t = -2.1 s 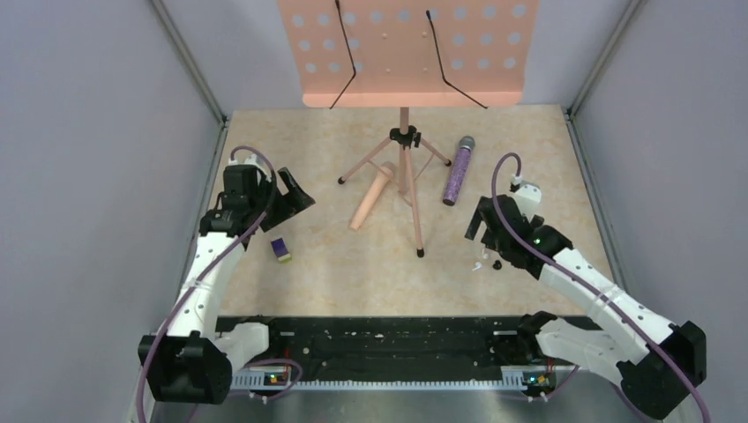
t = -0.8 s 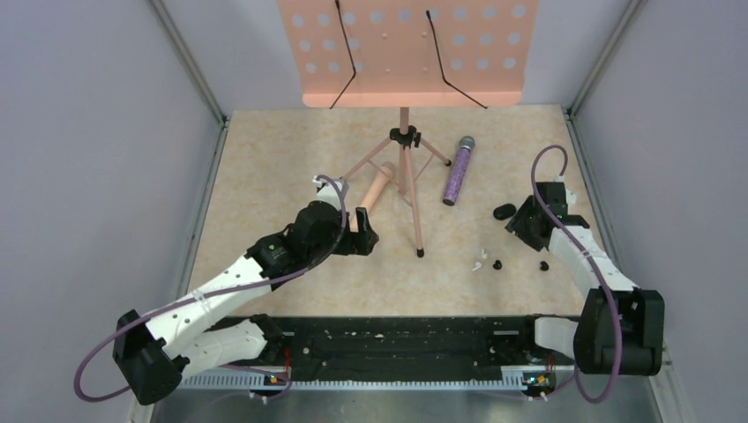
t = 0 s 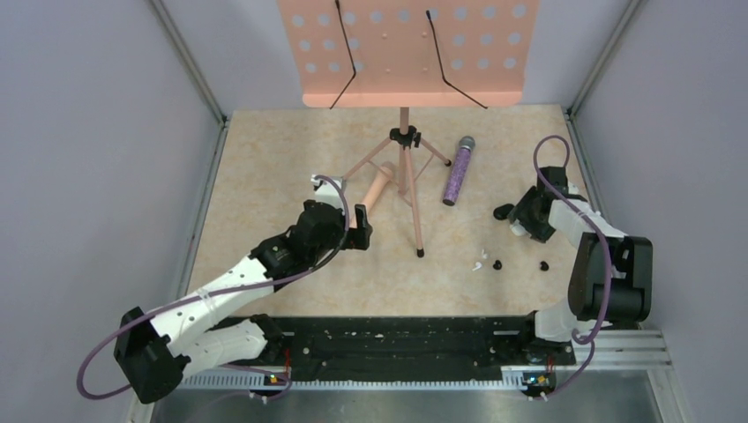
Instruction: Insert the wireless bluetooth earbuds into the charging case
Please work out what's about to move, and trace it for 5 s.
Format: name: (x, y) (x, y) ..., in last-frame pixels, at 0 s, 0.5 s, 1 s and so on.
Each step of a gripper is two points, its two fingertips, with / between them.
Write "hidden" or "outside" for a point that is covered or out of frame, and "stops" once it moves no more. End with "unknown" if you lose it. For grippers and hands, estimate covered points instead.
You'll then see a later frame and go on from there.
white charging case: (519, 228) (519, 230) (518, 234) (471, 239) (444, 247) (437, 255) (434, 260) (432, 262) (429, 258) (424, 249) (415, 245)
robot's left gripper: (337, 225)/(370, 228) (339, 225)/(371, 229) (341, 226)/(373, 223) (375, 232)/(399, 229) (399, 240)/(421, 232) (416, 253)/(433, 240) (420, 261)/(435, 251) (430, 260)/(437, 255) (428, 259)/(433, 256) (420, 247)/(426, 243) (413, 248)/(420, 245)
robot's right gripper: (514, 222)/(532, 236) (517, 225)/(532, 236) (512, 228)/(525, 236) (458, 235)/(468, 239) (436, 248)/(445, 248) (430, 257)/(439, 255) (429, 259)/(438, 256) (427, 262)/(436, 258) (428, 255)/(448, 247) (417, 270)/(436, 256) (414, 259)/(433, 248)

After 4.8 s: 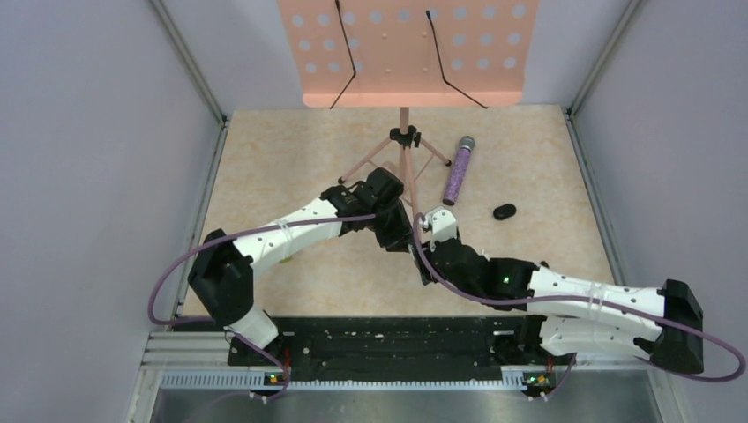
white charging case: (416, 248) (411, 239) (410, 237) (424, 239) (440, 235) (421, 237) stops
robot's left gripper: (413, 250)/(420, 246) (414, 247)/(420, 244) (411, 248)/(419, 243) (403, 256)/(431, 240) (387, 250)/(411, 239) (398, 239)/(413, 236) (416, 239)/(423, 237) (419, 237)/(420, 237) (416, 235)/(418, 234) stops
robot's right gripper: (417, 259)/(436, 248) (412, 254)/(425, 247) (415, 251)/(420, 249) (436, 251)/(442, 249) (438, 239)/(441, 238) (422, 241)/(422, 241) (423, 244)/(422, 243) (422, 244)/(422, 243) (422, 239)/(424, 238) (426, 235)/(428, 234) (426, 230)/(430, 232)

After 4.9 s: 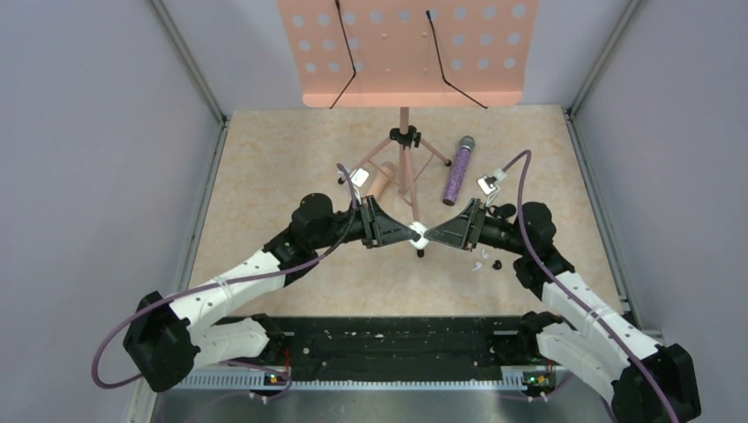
white charging case: (418, 235) (423, 244) (426, 253) (429, 259) (430, 259) (431, 259) (432, 259) (431, 259) (428, 245) (408, 228) (394, 217)
robot's left gripper: (413, 234)/(416, 234) (416, 244)/(417, 244) (419, 251)/(420, 252) (422, 258)/(423, 260) (425, 257)/(425, 259) (425, 257)/(425, 259) (426, 256)/(426, 258) (424, 259)/(424, 262) (423, 242)/(424, 245) (400, 227)/(402, 230) (386, 212)/(389, 216)
robot's right gripper: (426, 231)/(429, 233) (430, 223)/(435, 227) (439, 219)/(440, 222) (446, 245)/(439, 245) (448, 255)/(438, 252) (440, 256)/(434, 254) (440, 255)/(435, 254) (442, 256)/(433, 255) (440, 240)/(435, 237) (440, 225)/(441, 231) (435, 221)/(430, 233)

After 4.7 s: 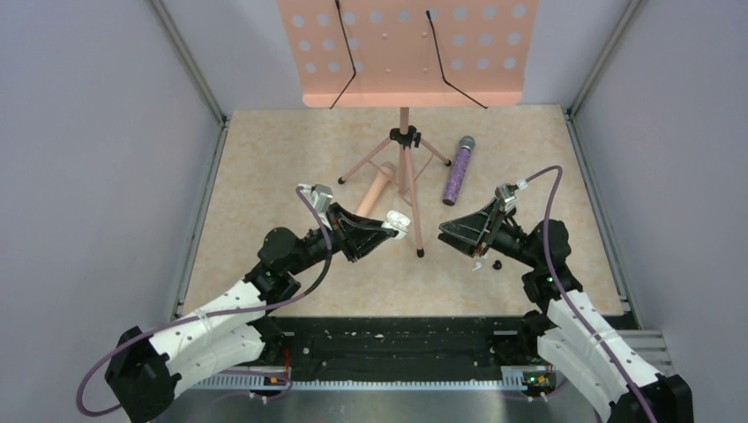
white charging case: (396, 223) (393, 213) (391, 207) (391, 208) (389, 209) (387, 210) (388, 210) (395, 216) (402, 222) (409, 230) (412, 252)
robot's left gripper: (390, 225)/(393, 229) (385, 210)/(388, 214) (384, 210)/(387, 214) (385, 212)/(388, 217) (383, 212)/(386, 217) (382, 213)/(385, 218) (383, 214)/(385, 219) (379, 209)/(390, 229) (364, 207)/(381, 237) (378, 205)/(399, 222) (382, 235)/(394, 249)
robot's right gripper: (440, 225)/(439, 234) (423, 217)/(417, 231) (411, 211)/(400, 227) (400, 206)/(388, 219) (396, 211)/(390, 218) (393, 211)/(387, 218) (393, 212)/(387, 219) (394, 212)/(388, 218) (407, 212)/(405, 217) (416, 231)/(420, 229) (420, 250)/(421, 246)

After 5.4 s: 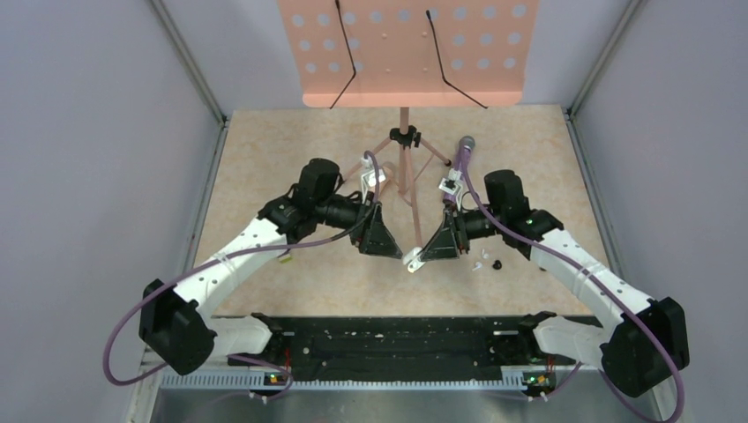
white charging case: (414, 259) (414, 261) (414, 261) (415, 262) (414, 262) (412, 258) (406, 240) (406, 235) (401, 235) (395, 238) (393, 242)
robot's left gripper: (395, 243)/(402, 254) (408, 249)/(413, 257) (412, 254)/(415, 259) (414, 259)/(416, 264) (415, 261)/(415, 262) (410, 255)/(411, 256) (403, 239)/(406, 239) (403, 233)/(406, 233) (399, 234)/(403, 235) (391, 238)/(395, 239) (392, 241)/(395, 242)
robot's right gripper: (421, 256)/(422, 252) (420, 259)/(421, 255) (420, 259)/(421, 255) (420, 259)/(421, 255) (420, 259)/(421, 255) (433, 242)/(451, 232) (492, 232)/(503, 236) (485, 247)/(493, 251) stops

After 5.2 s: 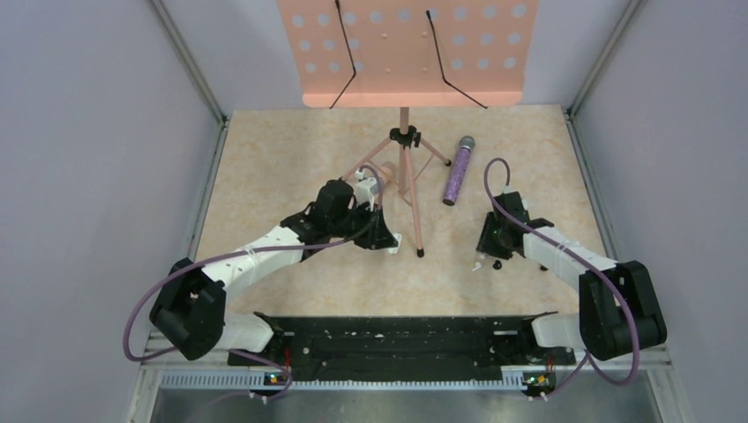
robot's right gripper: (479, 249)/(490, 252) (481, 253)/(487, 255) (468, 254)/(478, 258) (454, 246)/(464, 249) (470, 239)/(481, 240) (473, 252)/(485, 253) (467, 251)/(478, 252) stops

